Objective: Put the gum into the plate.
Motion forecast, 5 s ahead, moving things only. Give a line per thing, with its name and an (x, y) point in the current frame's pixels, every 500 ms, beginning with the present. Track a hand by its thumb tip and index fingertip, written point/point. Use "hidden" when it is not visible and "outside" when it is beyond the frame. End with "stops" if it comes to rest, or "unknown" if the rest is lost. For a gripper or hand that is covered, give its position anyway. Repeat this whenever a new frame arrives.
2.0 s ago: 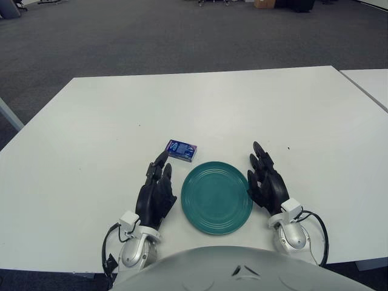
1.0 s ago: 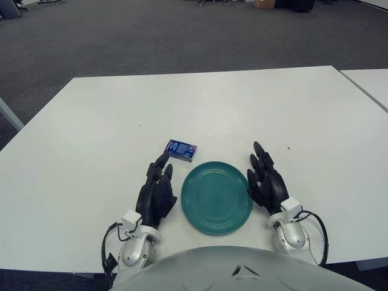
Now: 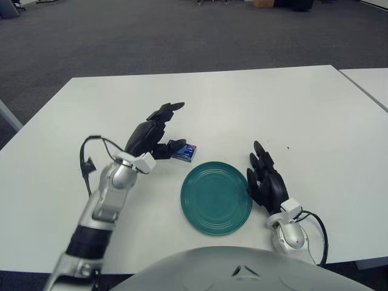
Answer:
blue gum pack: (181, 150) (181, 150) (181, 150) (181, 150) (181, 150) (181, 149) (182, 146) (181, 144) (177, 144) (184, 126) (192, 144)
left robot hand: (186, 141)/(184, 103) (187, 150)/(196, 118) (185, 162)/(197, 133) (184, 168)/(198, 141) (183, 167)/(195, 143) (183, 161)/(194, 141) (182, 157)/(194, 141) (181, 155)/(194, 140) (176, 153)/(191, 140) (186, 137)/(201, 119) (193, 157)/(211, 139)

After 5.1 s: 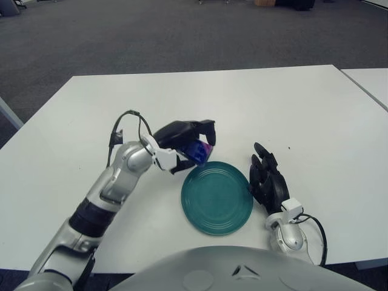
blue gum pack: (193, 150) (215, 176) (218, 189) (216, 195) (218, 197) stops
left robot hand: (195, 162)/(213, 145) (211, 189)/(236, 174) (213, 200)/(239, 189) (212, 208)/(237, 193) (212, 218)/(240, 188) (208, 227)/(243, 180) (207, 206)/(233, 162) (207, 156)/(207, 124) (175, 142)/(176, 127) (166, 160)/(164, 146) (163, 162)/(161, 148)

